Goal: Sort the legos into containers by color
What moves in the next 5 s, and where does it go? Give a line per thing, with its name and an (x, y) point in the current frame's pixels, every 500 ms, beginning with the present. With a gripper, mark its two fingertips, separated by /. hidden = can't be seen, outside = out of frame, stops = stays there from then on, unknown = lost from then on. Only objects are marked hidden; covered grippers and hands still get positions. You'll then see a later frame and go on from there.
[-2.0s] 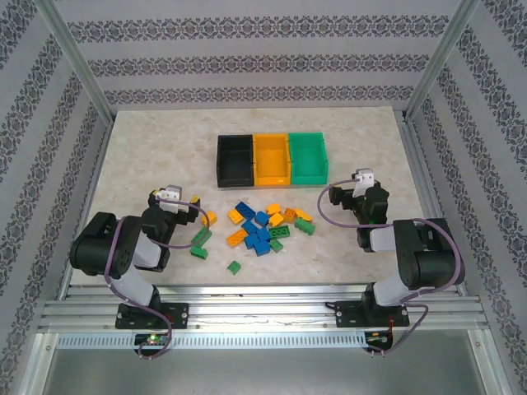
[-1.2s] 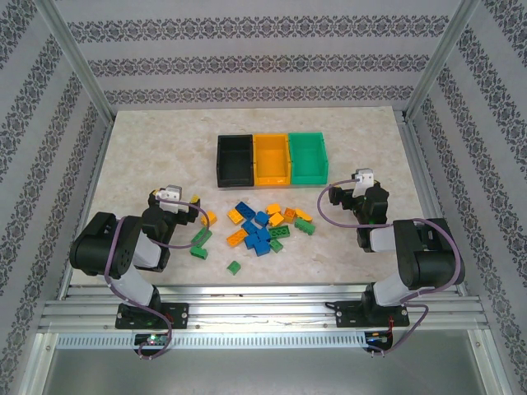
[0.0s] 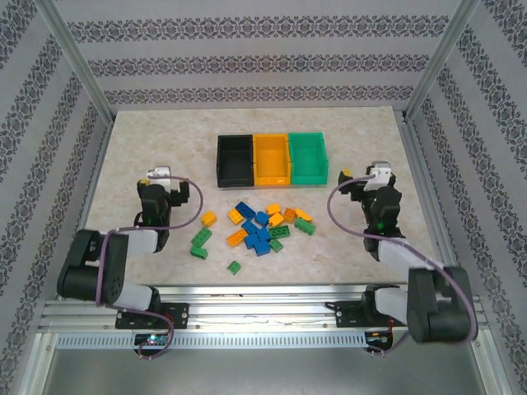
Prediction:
long green brick: (305, 225) (305, 225) (305, 225) (305, 226) (305, 226) (303, 228) hidden (274, 161) hidden (269, 162) (269, 162)
robot's left gripper: (150, 179)/(180, 179) (138, 173)/(169, 167) (146, 193)/(175, 184) (154, 211)/(182, 202) (157, 219)/(185, 211) (162, 222)/(188, 212) (162, 220)/(189, 211) (162, 221)/(189, 213) stops
robot's right gripper: (347, 169)/(377, 170) (335, 175)/(358, 181) (305, 225)/(330, 227) (299, 232)/(324, 231) (296, 227)/(312, 224) (298, 229)/(302, 228) (286, 194)/(289, 194) (269, 160)/(276, 160) (266, 171)/(277, 170) (248, 214)/(259, 209) (240, 216)/(251, 209)

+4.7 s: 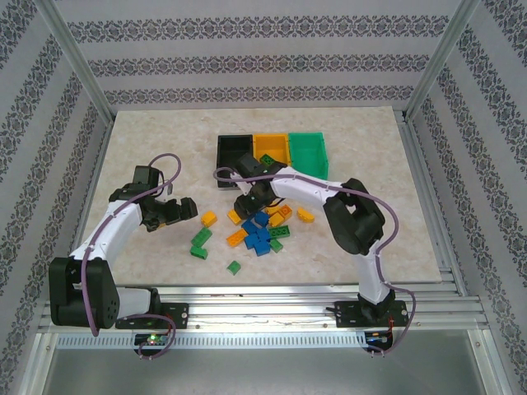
long blue brick: (245, 211) hidden hidden hidden (304, 155) stops
square yellow brick: (209, 219) (209, 219) (209, 219) (209, 219) (209, 219) (209, 219) (209, 219) (208, 220) (208, 209) (221, 171) (229, 167)
small yellow brick: (236, 216) (231, 219) (227, 222) stops
robot's left gripper: (166, 222)/(192, 214) (166, 223)/(192, 214) (166, 223)/(192, 214) (166, 222)/(192, 214) (166, 222)/(192, 214) (173, 224)/(196, 214) (197, 216)/(218, 211) (202, 218)/(216, 216) (201, 214)/(212, 212) (216, 160)/(226, 160) (215, 159)/(232, 159)
robot's right gripper: (243, 213)/(254, 206) (240, 216)/(249, 210) (246, 205)/(254, 201) (298, 157)/(307, 157) (303, 161)/(312, 163) (308, 191)/(318, 192) (319, 202)/(330, 204) (323, 204)/(334, 205) (323, 204)/(334, 205) (322, 207)/(333, 209) (317, 221)/(327, 223)

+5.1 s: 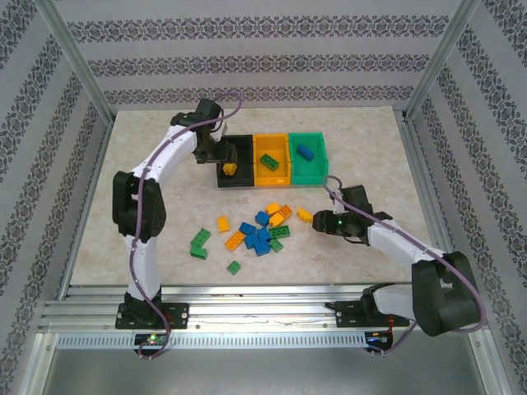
rounded yellow brick: (306, 215) (306, 215) (306, 215) (306, 215) (306, 216) (306, 216) hidden hidden hidden (234, 152) (234, 152)
robot's left gripper: (213, 161)/(230, 161) (198, 174)/(219, 176) (193, 178)/(206, 180) (189, 180)/(201, 181) (191, 186)/(200, 187) (191, 184)/(200, 186) (191, 186)/(200, 187) (193, 187)/(205, 189) (197, 188)/(211, 190) (198, 195)/(212, 195) (215, 221)/(229, 220)
robot's right gripper: (315, 222)/(326, 224) (306, 212)/(317, 213) (302, 210)/(313, 211) (295, 215)/(308, 215) (295, 218)/(305, 217) (296, 208)/(300, 208) (249, 166)/(254, 166) (232, 156)/(242, 157) (249, 171)/(260, 170) (287, 198)/(298, 198) (320, 213)/(332, 215)

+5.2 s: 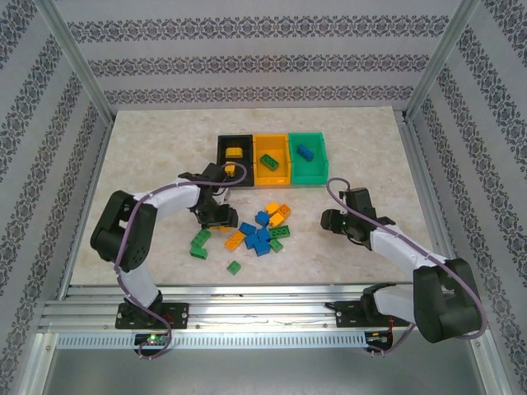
small yellow brick: (223, 224) (225, 215) (232, 182) (239, 157) (243, 160) stops
robot's left gripper: (219, 227)/(233, 227) (221, 226)/(229, 226) (231, 179)/(238, 179) (227, 156)/(238, 156) (219, 160)/(233, 160) (195, 178)/(210, 180) (194, 183)/(210, 185) stops
robot's right gripper: (325, 219)/(337, 221) (323, 213)/(335, 215) (324, 213)/(336, 215) (325, 214)/(337, 216) (323, 217)/(335, 219) (315, 215)/(327, 216) (278, 206)/(291, 204) (277, 207)/(289, 205) (274, 206)/(287, 204) (284, 213)/(297, 212) (288, 219)/(303, 218)

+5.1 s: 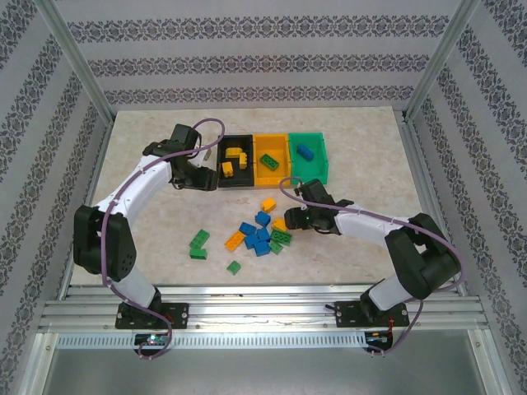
square yellow brick: hidden hidden hidden hidden (248, 212) (246, 216) (246, 216) hidden hidden (236, 160) (242, 152)
robot's right gripper: (289, 220)/(304, 218) (289, 220)/(301, 219) (261, 174)/(272, 174) (234, 151)/(247, 150) (243, 160)/(256, 159) (246, 195)/(259, 193) (237, 215)/(252, 209) (239, 219)/(253, 212) (237, 213)/(247, 208) (227, 149)/(243, 147) (246, 176)/(263, 173)

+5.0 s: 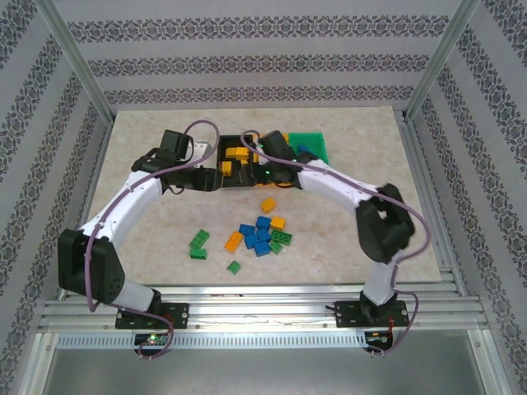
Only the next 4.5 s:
long yellow brick: (234, 242) (234, 242) (234, 242) (233, 240) hidden (230, 155) (231, 160) stops
robot's left gripper: (204, 179)/(219, 181) (225, 213)/(239, 220) (228, 238)/(242, 246) (228, 240)/(235, 244) (221, 183)/(228, 186) (218, 145)/(234, 151) (200, 164)/(217, 166) (192, 178)/(208, 177) (195, 181)/(211, 180) (198, 186)/(213, 184)
robot's right gripper: (245, 176)/(262, 173) (308, 204)/(325, 206) (336, 209)/(352, 216) (333, 211)/(349, 217) (332, 211)/(348, 217) (332, 209)/(348, 215) (290, 212)/(306, 212) (267, 207)/(283, 204) (260, 204)/(276, 199) (263, 208)/(273, 204)

